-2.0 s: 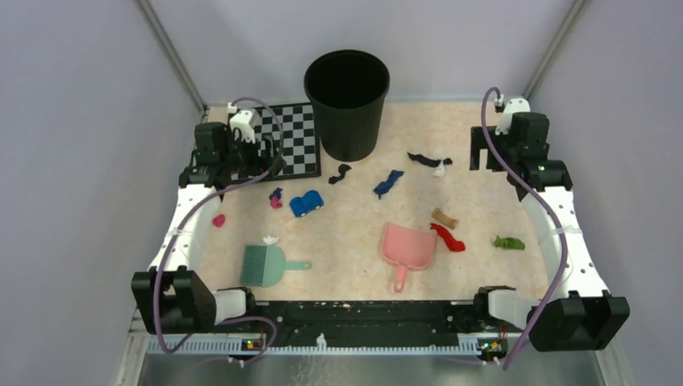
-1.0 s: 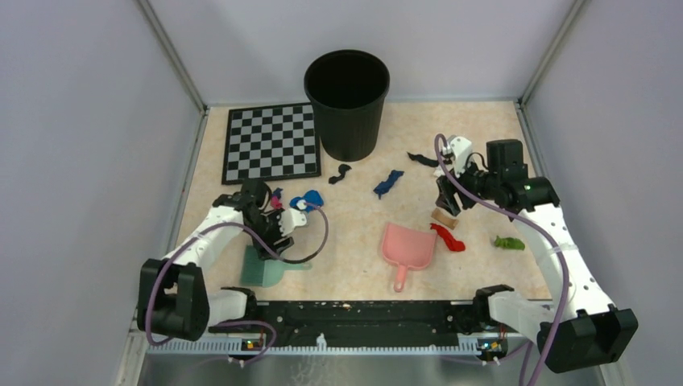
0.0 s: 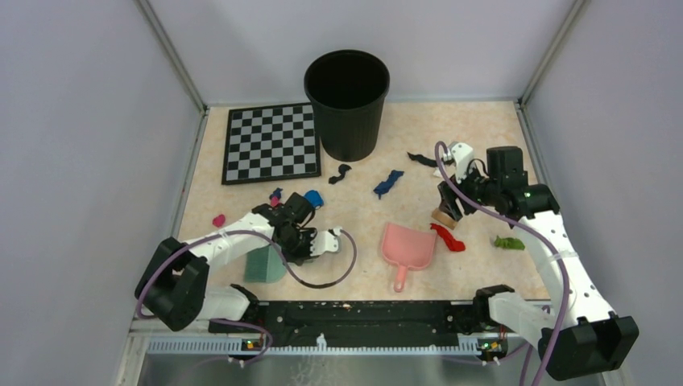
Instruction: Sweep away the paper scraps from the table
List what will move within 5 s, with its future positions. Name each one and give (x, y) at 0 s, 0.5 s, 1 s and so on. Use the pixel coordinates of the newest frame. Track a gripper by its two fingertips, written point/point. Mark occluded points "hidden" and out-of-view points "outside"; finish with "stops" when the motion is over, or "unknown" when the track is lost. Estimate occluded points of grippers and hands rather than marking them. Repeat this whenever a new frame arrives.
green hand brush: (272, 263) (311, 251) (313, 250) (315, 248) (315, 247) (316, 248) (322, 253) (323, 262) (323, 263) (322, 259) (319, 245)
robot's left gripper: (301, 262)/(301, 262) (330, 229)/(330, 229) (310, 238)/(311, 248) (317, 231)/(317, 238) (326, 221)/(326, 229) (327, 230)/(327, 233) (326, 237)/(326, 237) (328, 240)/(328, 240) (285, 214)/(291, 225) (278, 206)/(288, 212) (306, 213)/(313, 216)
robot's right gripper: (441, 207)/(456, 192) (423, 205)/(436, 194) (408, 198)/(420, 189) (414, 215)/(425, 205) (419, 211)/(429, 197) (421, 211)/(430, 196) (398, 228)/(399, 211) (371, 240)/(363, 223) (363, 249)/(355, 235) (355, 245)/(354, 243) (353, 228)/(352, 226)

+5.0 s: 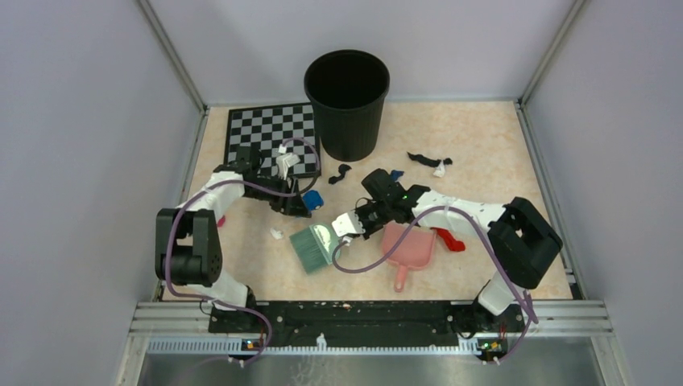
green hand brush: (319, 245) (321, 248) (319, 243) (318, 239) (324, 215) (332, 210) stops
robot's left gripper: (305, 212)/(312, 215) (319, 225)/(323, 228) (317, 226)/(321, 229) (322, 227)/(322, 227) (326, 205)/(326, 205) (334, 199)/(334, 199) (337, 194)/(337, 194) stops
robot's right gripper: (353, 228)/(352, 226) (354, 230)/(353, 228) (352, 225)/(351, 223) (361, 225)/(358, 210) (377, 189)/(380, 172) (370, 191)/(371, 184) (366, 188)/(367, 185) (368, 191)/(368, 188) stops

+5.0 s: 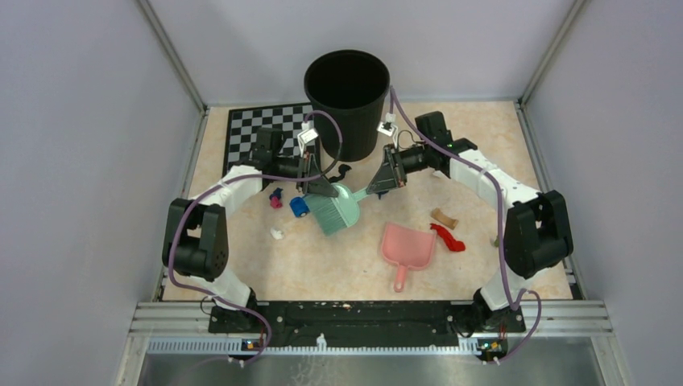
green hand brush: (336, 207) (391, 194) (466, 174) (472, 172) (472, 177) (515, 197) (521, 200) (506, 192) (527, 202) (520, 230) (472, 237)
pink dustpan: (408, 251) (408, 251) (408, 251) (396, 253) (369, 256) (370, 245) (370, 244) (370, 244) (378, 244) (380, 249) (373, 248)
red paper scrap: (448, 238) (448, 238) (448, 238) (448, 238) (448, 238) (448, 238) (448, 238) (448, 238) (448, 238) (448, 238) (433, 238)
green paper scrap: (509, 243) (509, 243) (509, 243) (509, 243) (509, 243) (509, 243) (509, 243) (509, 243) (509, 243) (501, 247) (463, 258)
robot's left gripper: (339, 192)/(338, 193) (335, 196)/(340, 202) (382, 216)/(386, 223) (387, 227)/(388, 229) (373, 228)/(373, 228) (386, 208)/(391, 218) (337, 219)/(338, 243) (337, 241)/(337, 260) (340, 243)/(340, 249) (344, 246)/(344, 252) (338, 244)/(338, 250)
robot's right gripper: (366, 191)/(366, 190) (427, 171)/(428, 171) (484, 173)/(485, 173) (488, 173)/(490, 173) (489, 177)/(490, 176) (523, 195)/(525, 194) (527, 197)/(528, 196) (515, 186)/(516, 185) (533, 193)/(535, 192) (526, 226)/(527, 226) (476, 232)/(477, 231)

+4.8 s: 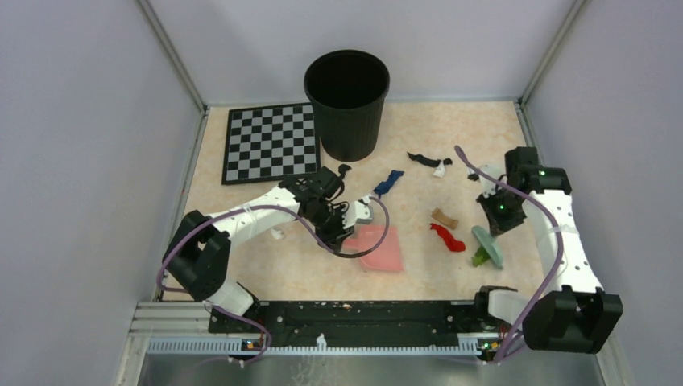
green hand brush: (490, 242) (432, 225) (424, 199) (402, 198) (404, 194) (429, 214) (419, 233) (400, 200) (429, 160) (425, 162) (419, 171)
pink dustpan: (375, 247) (371, 251) (368, 250) (375, 240) (379, 237) (362, 257) (368, 269) (387, 254) (380, 234) (378, 231) (381, 224)
red paper scrap: (448, 238) (400, 238) (391, 235) (379, 233) (378, 232) (369, 251) (380, 263) (378, 255) (377, 234) (375, 229) (377, 223)
green paper scrap: (482, 255) (421, 264) (410, 265) (411, 265) (413, 264) (413, 263) (408, 263) (388, 250) (391, 219) (389, 214) (391, 207)
long black paper scrap: (429, 160) (429, 160) (429, 160) (429, 160) (429, 160) (429, 160) (429, 160) (429, 160) (428, 160) (424, 165) (416, 180)
white paper scrap: (440, 170) (440, 170) hidden (440, 170) hidden (440, 170) hidden hidden hidden hidden (439, 185)
robot's left gripper: (339, 245)/(340, 251) (335, 248)/(335, 254) (329, 246)/(329, 252) (339, 240)/(340, 246) (343, 240)/(344, 246) (325, 248)/(324, 255) (332, 258)/(330, 264) (350, 251)/(350, 257) (343, 236)/(345, 242) (339, 232)/(341, 238) (343, 227)/(345, 232)
robot's right gripper: (494, 234)/(495, 233) (443, 215)/(444, 214) (443, 179)/(444, 178) (412, 192)/(413, 192) (418, 181)/(419, 181) (447, 197)/(448, 196) (437, 225)/(438, 225) (414, 187)/(415, 186) (444, 148)/(445, 147) (446, 135)/(447, 134) (423, 167)/(424, 166)

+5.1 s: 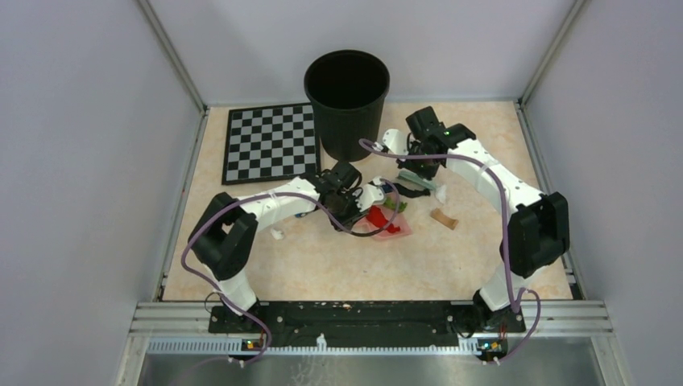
green hand brush: (416, 179) (408, 201) (429, 177) (455, 180) (421, 177) (428, 154) (487, 152) (480, 169) (477, 173) stops
pink dustpan: (384, 221) (386, 212) (388, 207) (394, 202) (397, 199) (398, 197) (407, 182) (419, 126) (389, 81) (359, 53) (333, 36)
red paper scrap: (381, 221) (389, 221) (391, 218) (397, 212) (400, 210) (401, 209) (411, 195) (420, 145) (392, 98) (362, 70) (339, 54)
green paper scrap: (394, 204) (385, 213) (388, 207) (396, 202) (393, 201) (398, 198) (409, 184) (418, 133) (388, 87) (361, 61) (341, 46)
long black paper scrap: (411, 191) (400, 210) (400, 209) (408, 204) (407, 203) (410, 201) (422, 182) (432, 129) (402, 81) (370, 51) (338, 30)
white paper scrap: (441, 193) (441, 193) (441, 193) (441, 193) hidden (414, 193) (424, 174) (431, 120) (400, 71) (376, 47) (365, 42)
long dark blue paper scrap: (380, 189) hidden hidden hidden hidden hidden hidden (365, 192) stops
robot's left gripper: (347, 225)/(349, 230) (350, 220)/(353, 226) (351, 217)/(354, 222) (358, 207)/(360, 213) (362, 205)/(364, 211) (362, 206)/(364, 211) (372, 193)/(374, 199) (375, 147)/(378, 153) (349, 106)/(353, 112) (311, 78)/(316, 84) (285, 50)/(288, 58)
robot's right gripper: (422, 175)/(423, 173) (415, 189)/(416, 188) (438, 162)/(439, 161) (458, 167)/(460, 166) (425, 165)/(426, 164) (441, 143)/(442, 143) (499, 146)/(500, 146) (491, 163)/(492, 163) (489, 166)/(490, 165) stops

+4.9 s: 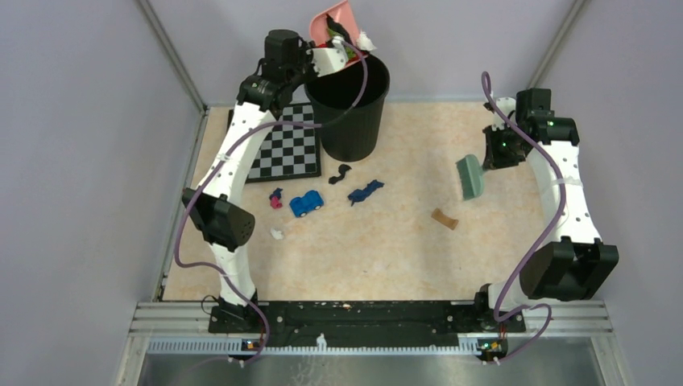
green hand brush: (475, 175) (473, 176) (471, 178) (466, 173) (399, 178) (303, 169) (273, 180) (265, 196) (271, 197) (270, 194) (273, 208)
pink dustpan: (334, 35) (327, 37) (322, 37) (312, 26) (275, 71) (234, 126) (213, 120) (218, 117) (223, 117) (218, 110) (216, 105)
red paper scrap: (337, 51) (347, 69) hidden hidden hidden hidden hidden hidden hidden hidden hidden
small pink paper scrap: (275, 203) (275, 203) (275, 203) (275, 203) (275, 203) (275, 203) (275, 203) (276, 204) (283, 223) (283, 223) (287, 227)
small dark blue paper scrap: (276, 193) (276, 193) (276, 193) (276, 193) (276, 193) (276, 193) (276, 193) hidden hidden hidden (274, 224)
robot's left gripper: (293, 57)/(297, 65) (283, 48)/(283, 55) (283, 36)/(282, 43) (272, 44)/(276, 52) (239, 107)/(246, 113) (221, 171)/(229, 170) (210, 164)/(217, 163) (215, 161)/(223, 160) (219, 160)/(226, 159) (213, 150)/(220, 149) (214, 148)/(222, 147)
robot's right gripper: (486, 167)/(488, 167) (485, 167)/(486, 167) (484, 169)/(485, 169) (480, 167)/(481, 166) (416, 166)/(417, 165) (328, 165)/(328, 164) (277, 170)/(277, 169) (279, 194)/(278, 192) (286, 187)/(286, 185) (282, 176)/(282, 175) (287, 204)/(287, 203)

